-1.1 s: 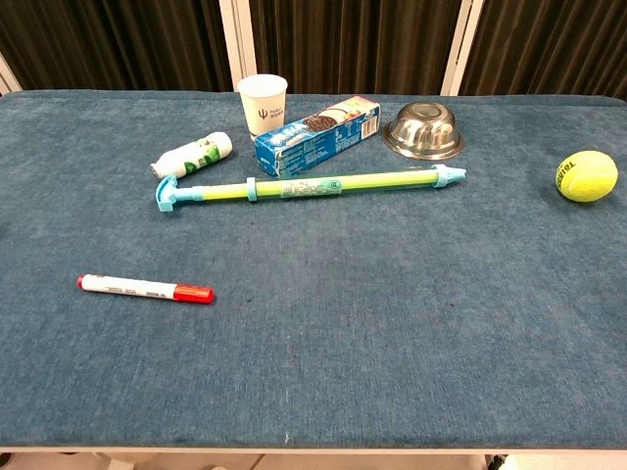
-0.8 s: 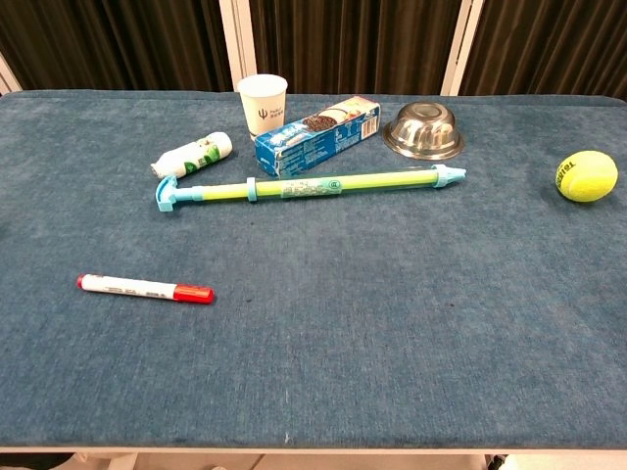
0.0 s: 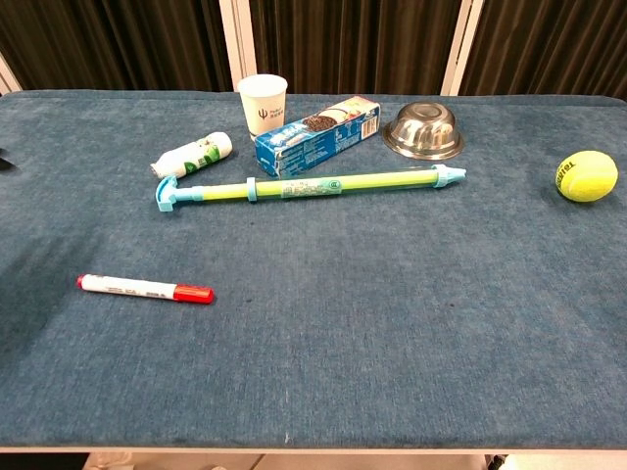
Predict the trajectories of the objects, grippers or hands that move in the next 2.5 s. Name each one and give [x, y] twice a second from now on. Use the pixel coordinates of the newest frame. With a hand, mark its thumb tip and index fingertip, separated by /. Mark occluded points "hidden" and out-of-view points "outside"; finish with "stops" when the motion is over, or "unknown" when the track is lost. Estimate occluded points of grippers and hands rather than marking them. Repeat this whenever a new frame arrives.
white marker with red cap: [146, 289] [146, 289] [146, 289] [144, 290] [136, 279] [130, 223]
robot hand: outside [77, 284]/[116, 228] [108, 304]/[134, 263] [121, 307]/[137, 280] [118, 287]/[125, 271] [110, 232]/[118, 213]

